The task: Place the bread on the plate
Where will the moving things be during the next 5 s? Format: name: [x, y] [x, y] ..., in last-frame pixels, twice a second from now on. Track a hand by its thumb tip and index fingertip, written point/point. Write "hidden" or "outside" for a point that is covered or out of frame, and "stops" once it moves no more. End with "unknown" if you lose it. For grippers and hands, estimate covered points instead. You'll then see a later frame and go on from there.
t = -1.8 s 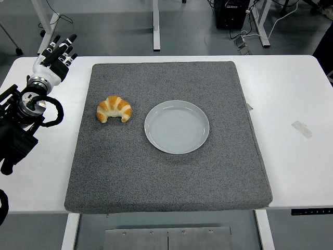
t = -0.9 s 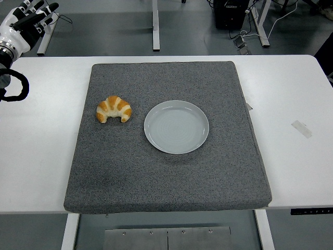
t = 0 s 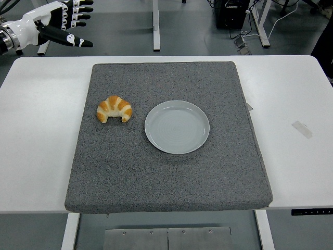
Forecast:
croissant: [114, 108] [114, 108] [114, 108] [114, 108] [114, 108] [114, 108] [114, 108] [114, 109] [111, 109] [109, 105] [109, 85]
black and white robot hand: [92, 45]/[93, 3] [97, 77]/[114, 34] [101, 95]/[125, 57] [101, 107]/[128, 73] [101, 115]/[128, 83] [104, 119]/[129, 88] [106, 121]/[131, 90] [106, 124]/[130, 96] [106, 119]/[125, 102] [106, 112]/[122, 98] [106, 93]/[123, 79]

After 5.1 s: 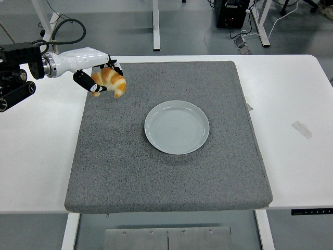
croissant: [109, 81] [115, 52] [123, 35] [161, 50] [183, 69] [192, 94] [185, 110] [174, 115] [168, 117] [169, 122] [169, 124]
black and white robot hand: [106, 89]/[123, 75] [112, 61]/[130, 45] [120, 44]/[139, 28] [157, 58]/[178, 44] [179, 76]/[201, 64] [188, 100]/[211, 90] [181, 115]/[203, 108] [170, 120]/[191, 113] [164, 122]/[185, 115] [166, 127]/[186, 120] [166, 129]/[185, 122]

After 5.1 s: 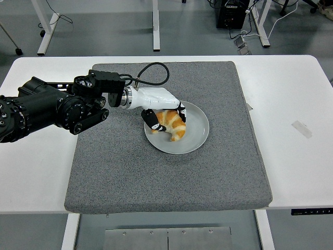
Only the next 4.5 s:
black and white robot hand: [165, 129]/[185, 122] [169, 128]/[195, 112] [171, 110]/[199, 76] [163, 80]/[174, 35] [131, 44]/[112, 8] [121, 31]/[96, 8] [102, 24]/[78, 12] [87, 27]/[64, 24] [94, 31]/[70, 28] [108, 29]/[83, 21]

